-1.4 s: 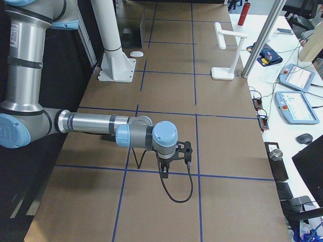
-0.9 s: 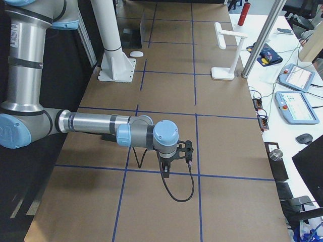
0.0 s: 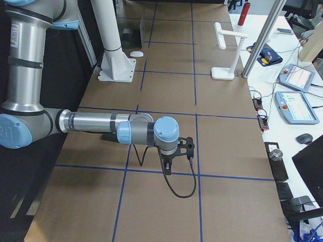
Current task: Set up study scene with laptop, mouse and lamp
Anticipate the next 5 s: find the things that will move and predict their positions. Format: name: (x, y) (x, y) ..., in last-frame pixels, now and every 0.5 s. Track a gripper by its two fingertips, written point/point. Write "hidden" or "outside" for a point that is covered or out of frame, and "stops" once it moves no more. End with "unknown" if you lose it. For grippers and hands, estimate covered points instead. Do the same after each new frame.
robot's left gripper: outside outside outside outside outside outside outside outside (150, 3)/(158, 7) (141, 10)/(150, 14) (137, 11)/(147, 14)
robot's right gripper: (168, 152)/(168, 170) (170, 150)/(171, 168) (173, 148)/(174, 166) (173, 148)/(174, 166) (172, 148)/(173, 166) (172, 147)/(172, 165) stops

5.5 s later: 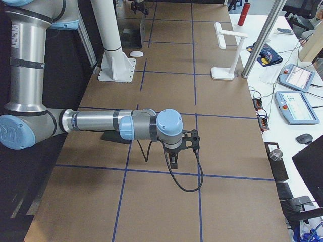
grey laptop: (135, 33) (135, 33) (135, 33) (137, 33) (141, 33) (151, 31) (162, 33) (170, 41) (177, 50) (180, 56) (182, 61)
robot's left gripper: (136, 12)/(145, 15) (134, 15)/(144, 18) (137, 16)/(144, 19) (144, 17)/(144, 18) (148, 15)/(149, 15) (157, 9)/(158, 9) (168, 12)/(169, 12) (179, 20)/(180, 20) (188, 29)/(189, 29) (193, 37)/(193, 37) (195, 45)/(195, 45)
robot's right gripper: (174, 146)/(175, 164) (174, 146)/(175, 165) (174, 147)/(174, 165) (173, 147)/(174, 166) (173, 147)/(174, 166) (173, 148)/(173, 166) (172, 148)/(173, 167) (172, 149)/(172, 168) stops

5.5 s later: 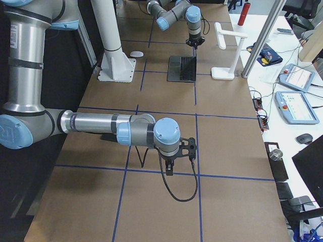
robot's left gripper: (196, 48)/(196, 47) (196, 47)/(196, 47) (192, 48)/(200, 46) (187, 43)/(200, 42) (179, 36)/(191, 37) (168, 29)/(176, 33) (162, 29)/(169, 34) (154, 27)/(160, 32) (152, 28)/(157, 33) stops
robot's right gripper: (171, 151)/(170, 170) (171, 151)/(171, 170) (171, 152)/(170, 170) (171, 152)/(170, 170) (171, 151)/(171, 170) (174, 148)/(173, 167) (174, 136)/(172, 153) (172, 125)/(169, 140) (162, 124)/(159, 139) (152, 121)/(149, 135) (144, 123)/(141, 136)

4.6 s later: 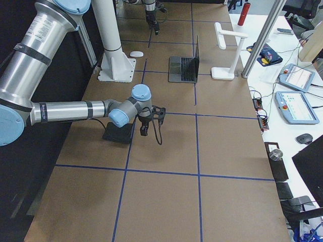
black mouse pad: (118, 133) (118, 133) (118, 133) (118, 133) (118, 133) (118, 133) (118, 133) (118, 133) (118, 133) (118, 132) (121, 125)
robot's right gripper: (150, 121)/(146, 134) (142, 125)/(139, 137) (135, 127)/(132, 139) (130, 128)/(126, 141) (126, 130)/(122, 142) (122, 132)/(118, 144) (120, 135)/(117, 146) (118, 138)/(116, 146) (117, 145)/(117, 145) (118, 139)/(118, 139) (123, 129)/(123, 129)

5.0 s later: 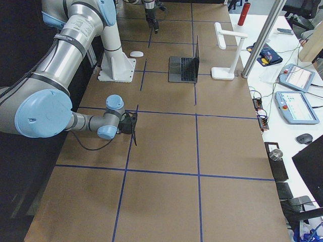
black mouse pad: (121, 126) (132, 117) (144, 108) (159, 99) (172, 91) (177, 90) (182, 89) (182, 91) stops
robot's left gripper: (151, 27)/(156, 32) (151, 27)/(156, 32) (151, 27)/(156, 32) (151, 26)/(157, 32) (152, 26)/(157, 31) (152, 26)/(157, 31) (152, 26)/(157, 31) (151, 27)/(154, 33) (145, 35)/(145, 42) (140, 41)/(139, 47) (139, 46)/(137, 53)
robot's right gripper: (122, 130)/(122, 130) (132, 120)/(132, 121) (147, 111)/(147, 111) (163, 98)/(163, 98) (174, 88)/(174, 88) (180, 89)/(180, 89) (184, 87)/(184, 89) (189, 80)/(188, 89) (190, 80)/(190, 91) (188, 90)/(189, 101) (187, 99)/(190, 111)

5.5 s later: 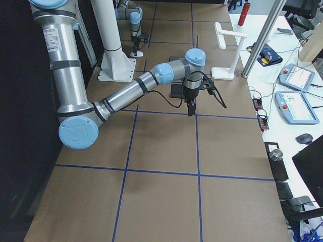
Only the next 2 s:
white computer mouse: (136, 54) (136, 54) (136, 54) (143, 51) (150, 47)
robot's left gripper: (138, 48)/(136, 55) (137, 49)/(135, 56) (137, 50)/(135, 56) (139, 48)/(137, 52) (149, 41)/(148, 46)
robot's right gripper: (187, 103)/(190, 115) (187, 103)/(190, 116) (187, 103)/(190, 116) (187, 105)/(190, 117) (183, 115)/(187, 129)

